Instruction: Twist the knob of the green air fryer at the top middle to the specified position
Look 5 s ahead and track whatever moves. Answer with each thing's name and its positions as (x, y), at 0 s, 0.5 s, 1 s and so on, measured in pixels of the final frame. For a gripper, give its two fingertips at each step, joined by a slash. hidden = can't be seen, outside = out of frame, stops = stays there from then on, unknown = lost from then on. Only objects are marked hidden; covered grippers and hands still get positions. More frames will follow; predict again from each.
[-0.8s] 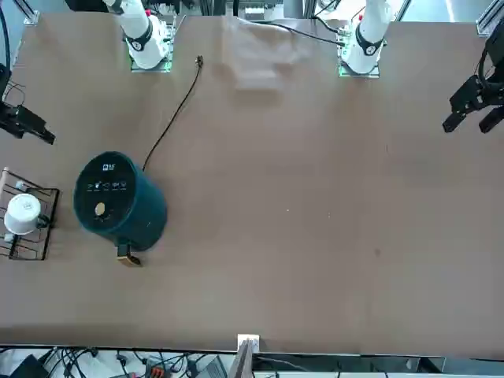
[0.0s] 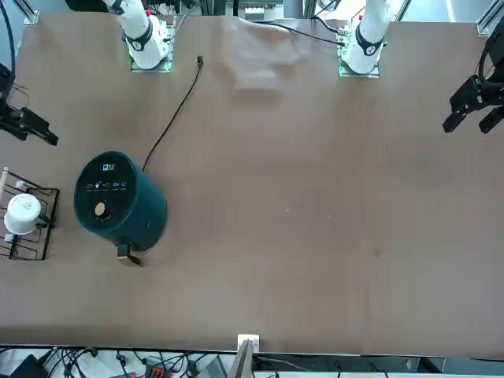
left gripper: (58, 139)/(55, 144) (73, 153)/(70, 160) (88, 167)/(85, 176) (99, 182)/(96, 193) (105, 195)/(102, 209) (105, 202)/(103, 215) (104, 204)/(102, 216) (103, 205)/(103, 216) (101, 205)/(104, 215) (98, 206)/(106, 213) (96, 208)/(107, 211)

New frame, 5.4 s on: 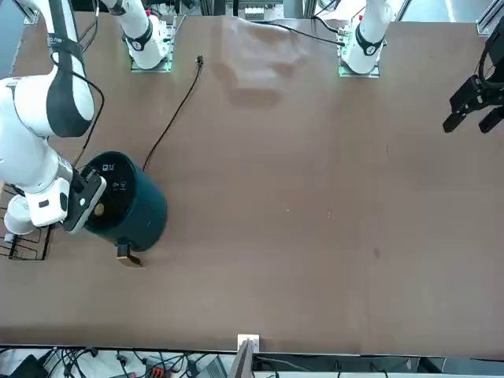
left gripper: (95, 209)/(107, 209) (95, 204)/(108, 206) (95, 200)/(108, 202) (101, 182)/(108, 187) (101, 161)/(100, 169) (78, 154)/(75, 159) (59, 146)/(56, 152) (55, 140)/(53, 145) stops

